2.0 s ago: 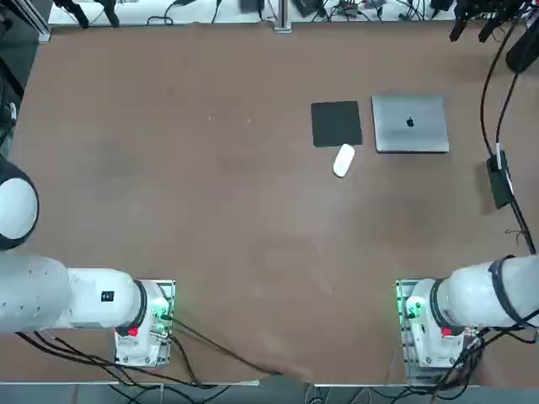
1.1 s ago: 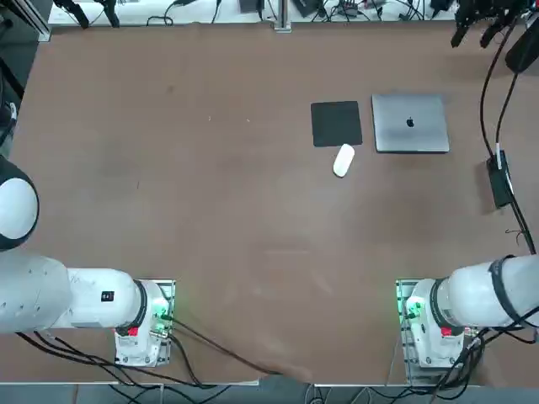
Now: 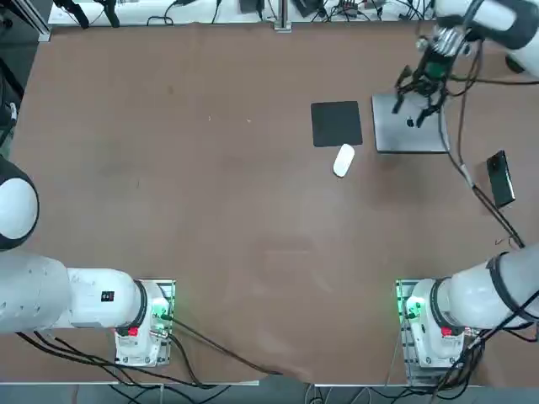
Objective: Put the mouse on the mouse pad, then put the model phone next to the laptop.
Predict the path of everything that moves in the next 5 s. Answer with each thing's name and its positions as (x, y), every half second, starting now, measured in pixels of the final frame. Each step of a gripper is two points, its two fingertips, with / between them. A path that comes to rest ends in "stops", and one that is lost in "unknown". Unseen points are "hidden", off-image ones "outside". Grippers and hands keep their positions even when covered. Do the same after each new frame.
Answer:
white computer mouse: (344, 160) (344, 160) (344, 160) (344, 160) (344, 160) (344, 160) (344, 158) (344, 150) (344, 142) (344, 121) (343, 112)
right gripper: (395, 112)/(419, 126) (360, 130)/(379, 147) (341, 142)/(359, 158) (339, 145)/(356, 162) (338, 147)/(356, 163) (336, 151)/(353, 165) (335, 152)/(351, 165) (336, 144)/(352, 156) (337, 136)/(353, 148) (336, 115)/(353, 122) (334, 107)/(352, 110)

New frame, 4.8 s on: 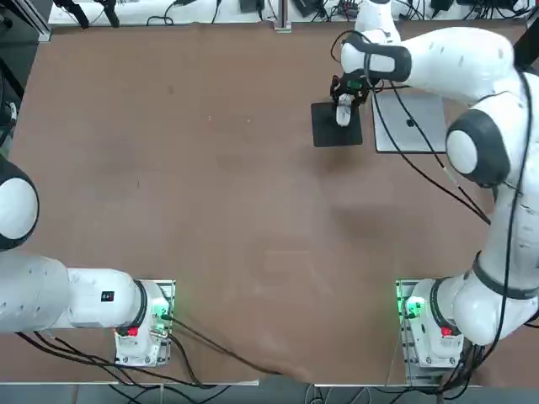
right gripper: (335, 105)/(353, 109) (333, 109)/(352, 111) (332, 111)/(351, 113) (331, 112)/(350, 114) (332, 108)/(353, 109) (369, 82)/(392, 86) (434, 85)/(459, 90) (487, 126)/(511, 130) (496, 155)/(519, 163) (496, 169)/(516, 181) (497, 171)/(512, 183)

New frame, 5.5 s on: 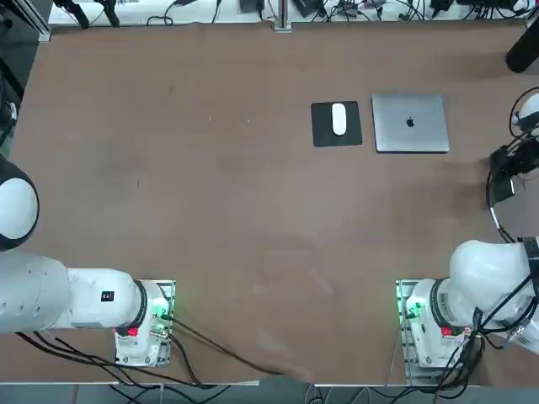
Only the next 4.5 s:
dark green model phone: (502, 174) (488, 136) (475, 126) (465, 119) (462, 119) (462, 121) stops
right gripper: (498, 169)/(507, 177) (483, 130)/(493, 137) (470, 121)/(479, 128) (459, 114)/(467, 120) (457, 114)/(465, 120) (456, 113)/(465, 121) (479, 102)/(494, 107) (500, 75)/(520, 77) (473, 47)/(499, 46) (430, 41)/(456, 40)

